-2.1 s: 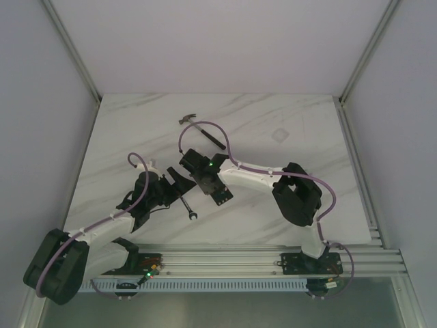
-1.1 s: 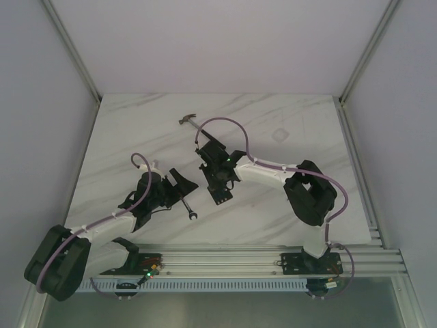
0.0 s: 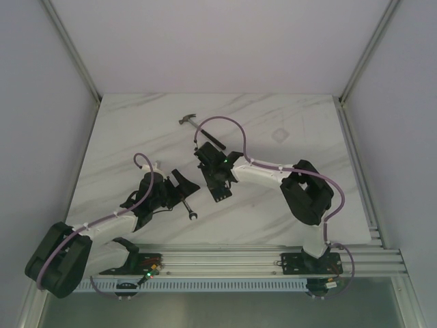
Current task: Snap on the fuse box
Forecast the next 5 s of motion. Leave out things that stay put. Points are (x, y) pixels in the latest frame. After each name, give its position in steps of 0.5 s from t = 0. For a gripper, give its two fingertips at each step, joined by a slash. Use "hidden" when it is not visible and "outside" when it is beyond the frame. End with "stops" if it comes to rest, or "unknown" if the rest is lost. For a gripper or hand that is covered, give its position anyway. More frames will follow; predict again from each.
robot's left gripper: (185, 196)/(198, 187) (186, 196)/(199, 187) (185, 194)/(198, 185) (185, 194)/(198, 185) (185, 194)/(198, 185) (184, 194)/(198, 185) (192, 193)/(207, 187) (195, 190)/(212, 186) stops
robot's right gripper: (212, 187)/(213, 186) (210, 184)/(211, 184) (215, 195)/(219, 192) (215, 190)/(218, 188) (216, 192)/(217, 191) (216, 192)/(217, 191) (214, 188)/(221, 184) (251, 176)/(263, 174) (248, 168)/(258, 167) (247, 165)/(254, 164) (247, 165)/(251, 165)

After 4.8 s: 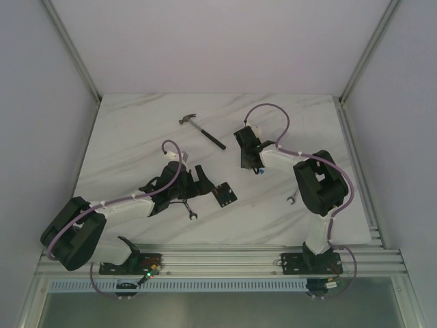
small blue fuse: (248, 169) hidden hidden (221, 169) hidden hidden hidden (216, 168) (222, 173) (226, 178) (227, 180)
robot's left gripper: (196, 190)/(213, 186) (198, 189)/(215, 186) (209, 179)/(221, 179) (213, 171)/(219, 171) (215, 171)/(220, 171) (216, 170)/(219, 170) (217, 170)/(217, 170) (213, 166)/(213, 166) (219, 174)/(219, 174) (226, 178)/(226, 178) (227, 179)/(227, 179)
robot's right gripper: (247, 165)/(252, 165) (247, 171)/(252, 171) (227, 163)/(232, 163) (221, 163)/(225, 164) (218, 164)/(222, 164) (217, 166)/(221, 166) (218, 166)/(222, 167) (229, 155)/(235, 154) (229, 169)/(231, 163) (227, 177)/(228, 171) (227, 178)/(228, 176)

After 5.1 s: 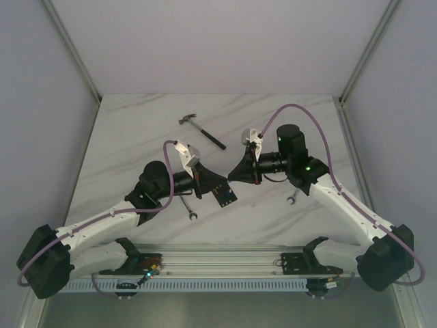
robot's left gripper: (227, 179)/(227, 179) (219, 170)/(225, 175) (199, 173)/(214, 174) (191, 181)/(207, 176) (188, 186)/(204, 178) (184, 187)/(200, 179) stops
robot's right gripper: (228, 177)/(228, 177) (228, 172)/(228, 172) (229, 170)/(229, 170) (222, 181)/(222, 181) (219, 188)/(219, 188) (220, 187)/(220, 187) (220, 187)/(220, 187) (219, 186)/(219, 186) (218, 187)/(220, 187) stops

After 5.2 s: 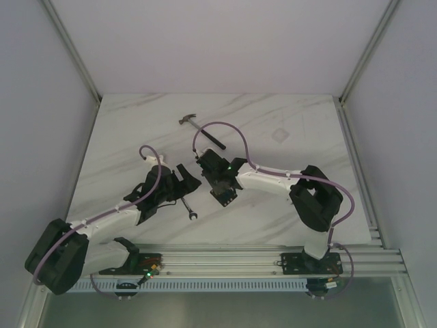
robot's left gripper: (185, 189)/(200, 182) (194, 193)/(205, 188) (204, 198)/(214, 193) (211, 196)/(218, 192) (213, 195)/(218, 192) (213, 195)/(218, 192) (213, 195)/(218, 192) (213, 195)/(218, 192) (212, 195)/(218, 192) stops

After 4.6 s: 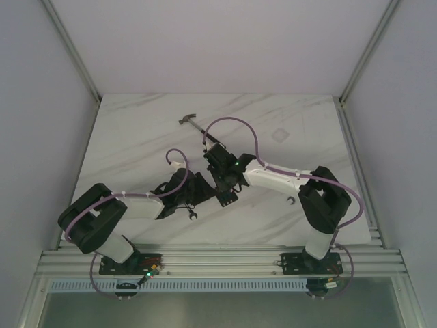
robot's left gripper: (210, 196)/(217, 192) (210, 196)/(217, 192) (209, 196)/(217, 192) (204, 193)/(217, 187) (197, 193)/(213, 186) stops
robot's right gripper: (220, 187)/(222, 186) (221, 189)/(221, 189) (221, 188)/(221, 188) (234, 173)/(247, 170) (256, 169)/(270, 171) (258, 169)/(266, 171) (257, 168)/(264, 170) (257, 170)/(265, 170) (256, 169)/(264, 168) (257, 169)/(263, 168) (257, 172)/(261, 172)

